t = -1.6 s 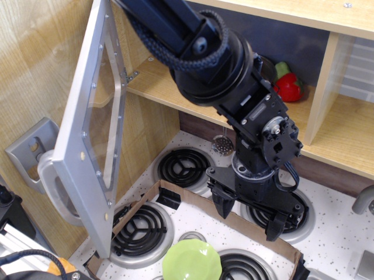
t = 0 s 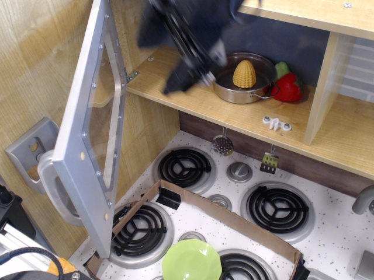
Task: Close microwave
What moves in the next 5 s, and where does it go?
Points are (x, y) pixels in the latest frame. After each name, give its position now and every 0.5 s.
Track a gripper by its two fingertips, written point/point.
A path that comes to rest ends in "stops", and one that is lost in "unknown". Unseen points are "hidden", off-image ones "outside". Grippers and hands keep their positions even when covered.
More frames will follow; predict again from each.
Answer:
grey microwave door: (93, 123) (93, 123) (93, 123) (94, 123) (97, 123) (126, 115) (155, 108) (200, 91) (214, 80) (220, 74) (222, 70)
black robot gripper: (167, 92)/(142, 44) (118, 71)/(103, 23) (70, 50)/(63, 2) (49, 63)/(40, 16) (47, 95)/(30, 48) (88, 95)/(71, 50) (130, 95)/(112, 52) (189, 103)/(166, 62) (212, 106)/(189, 64) (225, 105)/(202, 62) (229, 96)/(207, 55)

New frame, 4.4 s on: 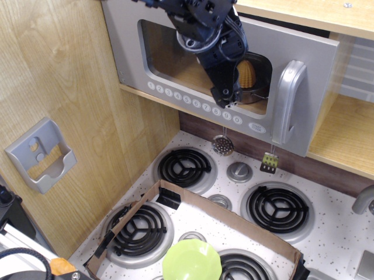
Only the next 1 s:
black robot gripper: (224, 106)/(202, 63) (228, 98)/(206, 56) (228, 97)/(207, 55)

